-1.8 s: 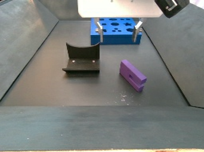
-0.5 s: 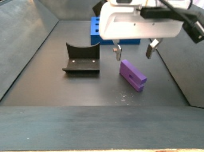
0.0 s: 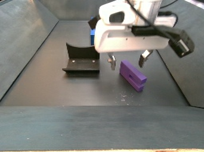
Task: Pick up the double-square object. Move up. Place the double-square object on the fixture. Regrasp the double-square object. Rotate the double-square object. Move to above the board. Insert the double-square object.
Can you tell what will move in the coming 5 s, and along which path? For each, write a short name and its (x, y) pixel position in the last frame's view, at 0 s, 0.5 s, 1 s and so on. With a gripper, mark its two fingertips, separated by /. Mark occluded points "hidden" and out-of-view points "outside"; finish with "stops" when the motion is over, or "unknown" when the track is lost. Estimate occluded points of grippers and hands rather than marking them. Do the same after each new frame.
purple double-square block: (133, 76) (131, 76) (131, 73) (132, 75) (136, 61) (139, 48) (142, 34) (141, 25) (123, 36) (104, 47) (91, 40)
gripper: (115, 70)/(138, 67) (122, 76)/(132, 75) (122, 74)/(132, 73) (122, 75)/(133, 74) (124, 64)/(135, 63) (125, 53)/(137, 53) (128, 37)/(141, 37) (126, 30)/(140, 31) (111, 43)/(123, 44) (98, 50)/(109, 51) (84, 47)/(95, 48)

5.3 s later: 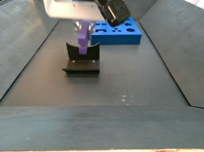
purple double-square block: (84, 36) (79, 15) (81, 15) (82, 24) (83, 41) (82, 52) stops
gripper: (79, 36)/(90, 37) (75, 15)/(87, 16) (75, 13)/(88, 14) (78, 23)/(89, 23) (78, 43)/(88, 43) (77, 49)/(87, 49) (69, 44)/(93, 44) (66, 28)/(92, 28) (65, 15)/(92, 14) (67, 4)/(94, 2) (67, 7)/(93, 3)

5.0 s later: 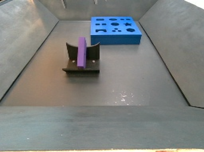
purple double-square block: (82, 52) (82, 52) (82, 52) (82, 52) (82, 52) (82, 52) (82, 52) (82, 52) (86, 48) (95, 39) (108, 26)
gripper: (67, 7)/(93, 3) (67, 7)/(94, 4) (67, 6)/(95, 4) (67, 4)/(96, 3) (67, 7)/(96, 5) (71, 29)/(97, 26) (73, 44)/(96, 42) (72, 52)/(95, 50) (79, 51)/(90, 50) (88, 41)/(99, 40) (102, 24)/(114, 23)

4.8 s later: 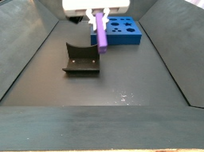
purple double-square block: (101, 33) (119, 15) (140, 2) (147, 1) (144, 2) (142, 4) (142, 6) (142, 7) (141, 7) stops
gripper: (96, 31)/(107, 31) (112, 11)/(125, 11) outside outside outside outside outside outside outside/(150, 0) outside/(148, 0) outside/(146, 0)

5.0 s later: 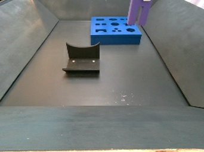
purple double-square block: (140, 6) (140, 13) (136, 29) (134, 40) (132, 47) (131, 51) stops
gripper: outside/(146, 0) (141, 7)/(145, 11) (137, 24)/(140, 28) (134, 37)/(137, 42) (132, 45)/(135, 51) (131, 40)/(136, 51) (134, 27)/(140, 37) (131, 27)/(145, 37) (128, 28)/(148, 36) (126, 29)/(150, 35) (125, 31)/(150, 33)

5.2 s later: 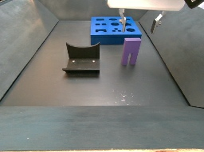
purple double-square block: (131, 51) (131, 51) (131, 51) (132, 43) (128, 28) (127, 10) (127, 0) hidden hidden hidden hidden
gripper: (125, 31)/(150, 32) (124, 39)/(148, 40) (123, 49)/(145, 50) (125, 42)/(135, 43) (122, 24)/(133, 25) (120, 7)/(131, 9) outside outside outside outside outside

